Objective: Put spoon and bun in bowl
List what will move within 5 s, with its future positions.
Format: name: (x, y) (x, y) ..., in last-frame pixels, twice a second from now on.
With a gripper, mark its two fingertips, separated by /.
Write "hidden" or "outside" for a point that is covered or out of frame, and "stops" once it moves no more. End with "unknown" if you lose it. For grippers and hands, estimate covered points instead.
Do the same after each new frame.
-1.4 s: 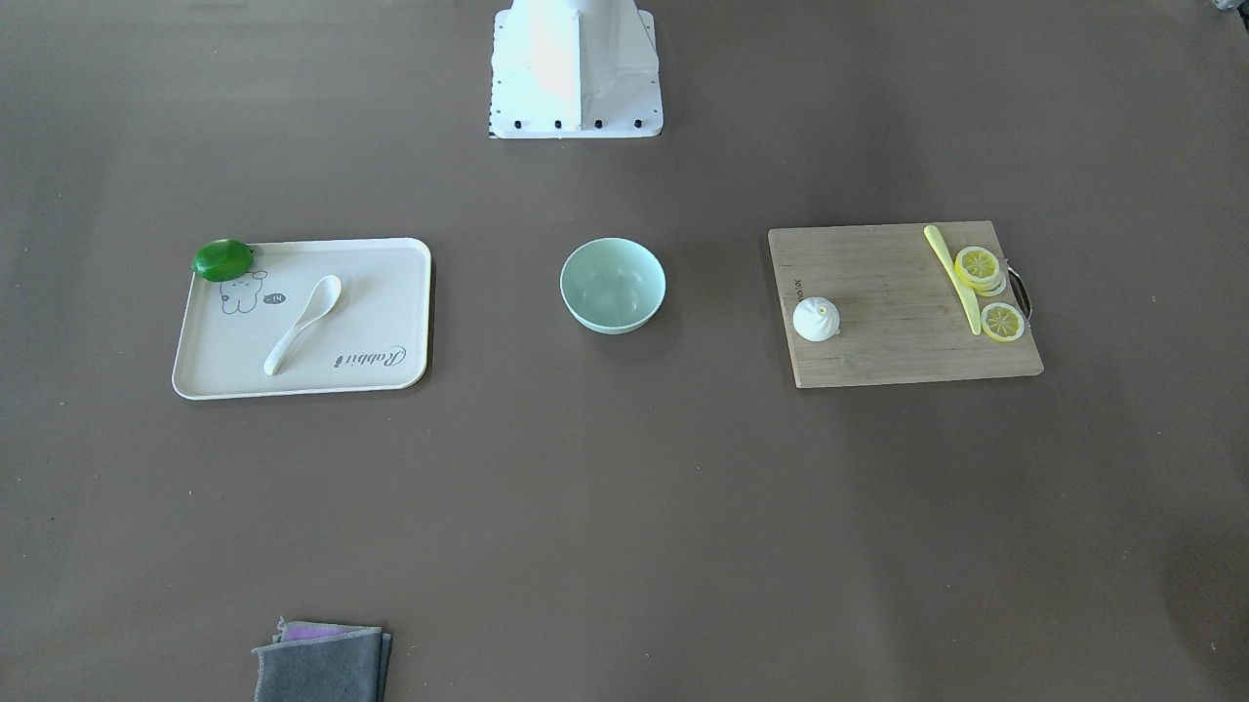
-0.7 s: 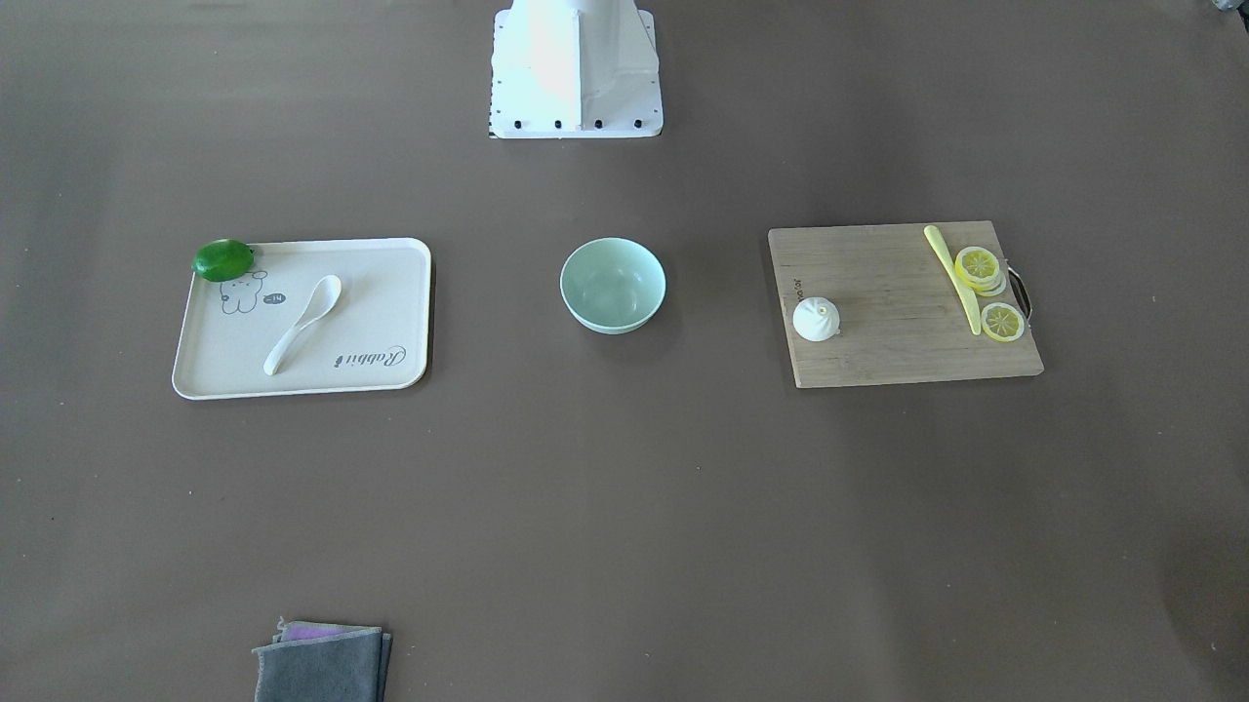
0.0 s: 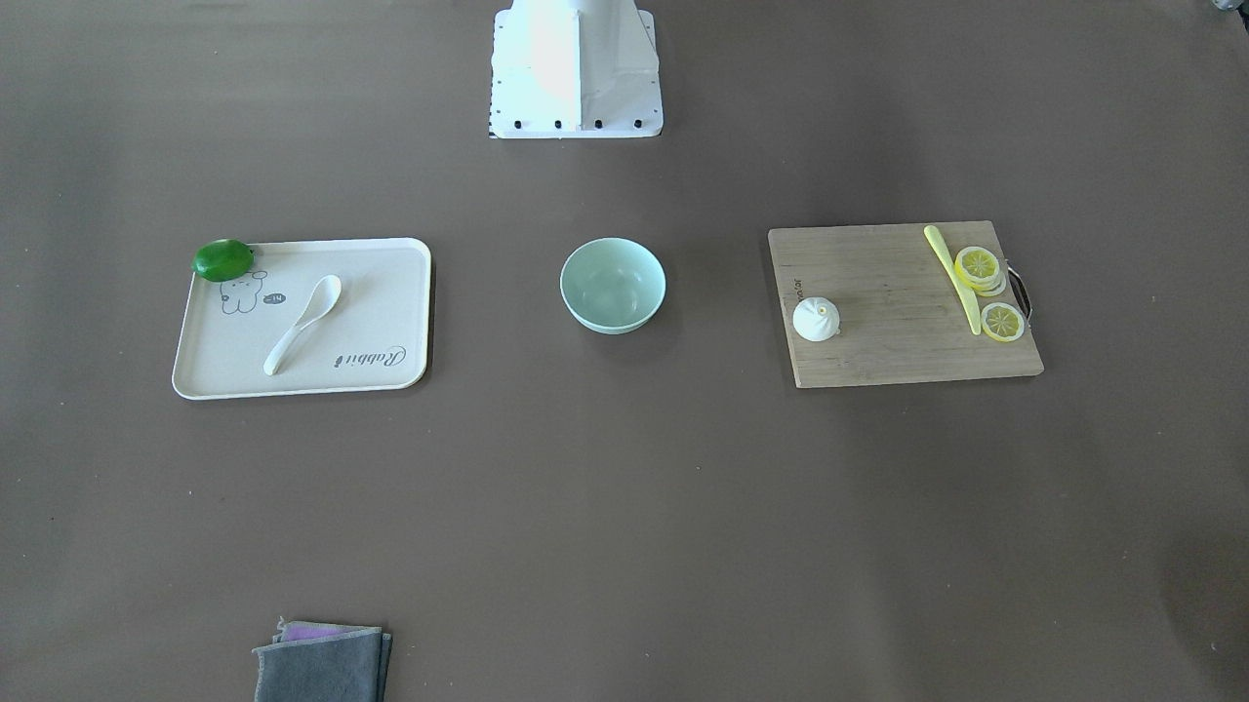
white ceramic spoon: (304, 322) (304, 322) (304, 322) (304, 322) (304, 322) (304, 322) (304, 322) (363, 310) (424, 299) (485, 287) (521, 291)
robot's right gripper: outside outside outside (33, 273)/outside (219, 317)/(137, 322) (304, 331)/(240, 322) (316, 348)/(269, 338) (297, 350)/(282, 347) (335, 344)/(323, 341) (473, 317)/(462, 312) (573, 303)/(563, 297)

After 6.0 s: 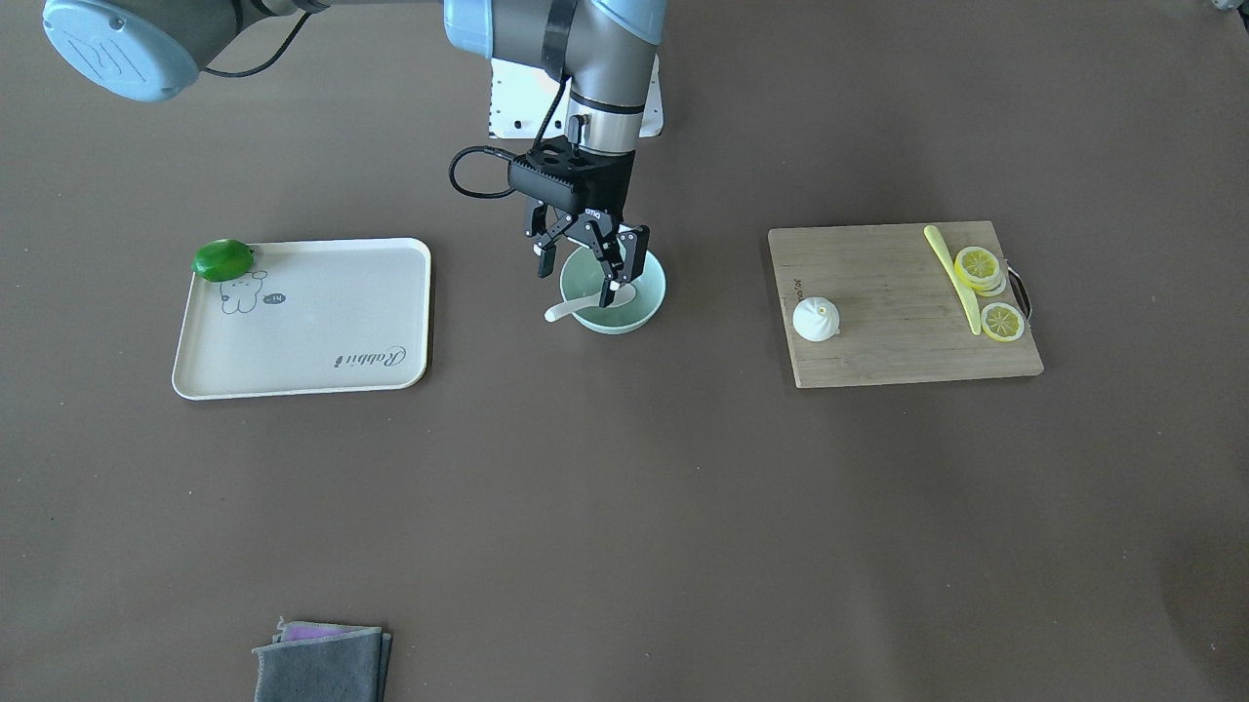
white steamed bun: (816, 318) (816, 318) (816, 318) (816, 318) (814, 317) (800, 313) (738, 294) (672, 291) (621, 302) stops
robot's left gripper: outside (1209, 270)/(1132, 245) (1009, 308)/(937, 292) (882, 332)/(817, 323) (857, 334)/(798, 326) (815, 326)/(796, 323) (743, 304)/(726, 301) (658, 290)/(647, 288) (655, 288)/(599, 276) (710, 301)/(645, 284) (882, 341)/(813, 331)
robot's right gripper: (601, 305)/(548, 279) (500, 317)/(421, 298) (228, 336)/(126, 344) outside outside outside outside outside outside outside outside

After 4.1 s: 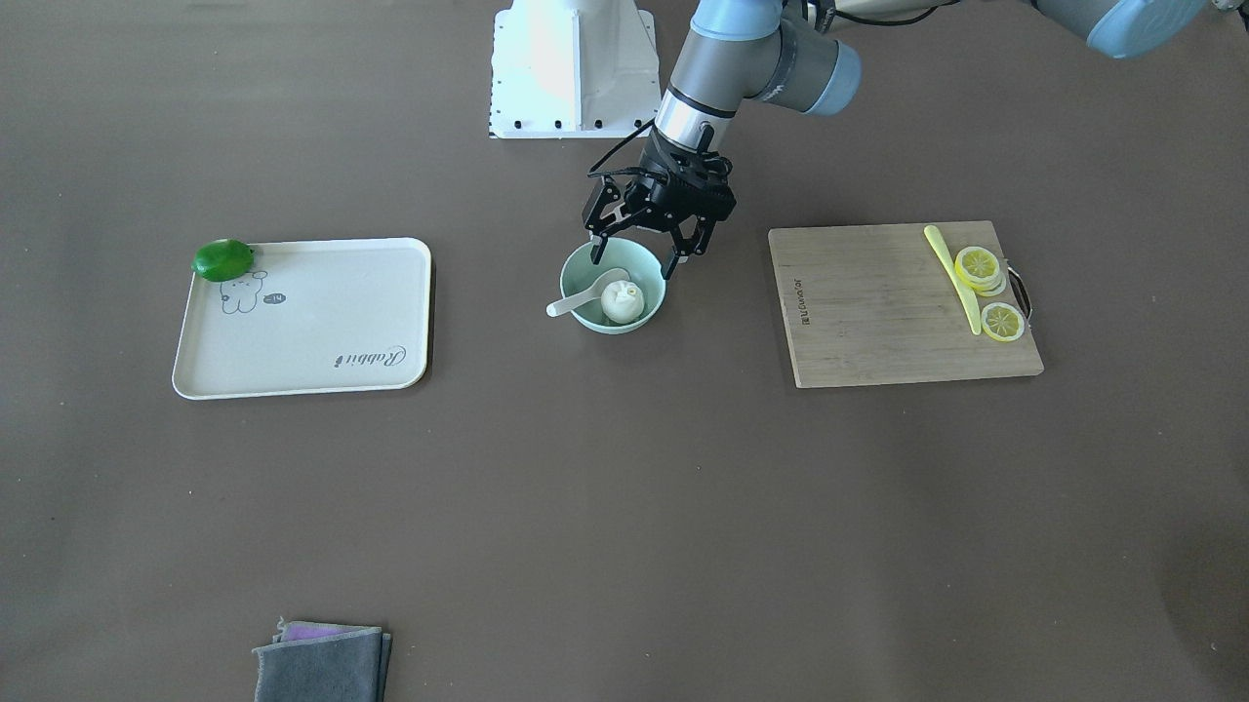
robot's left gripper: (657, 284)/(596, 271) (745, 312)/(679, 296) (932, 346)/(861, 335) (1151, 333)/(1072, 317) outside/(1231, 276) outside outside outside outside outside outside

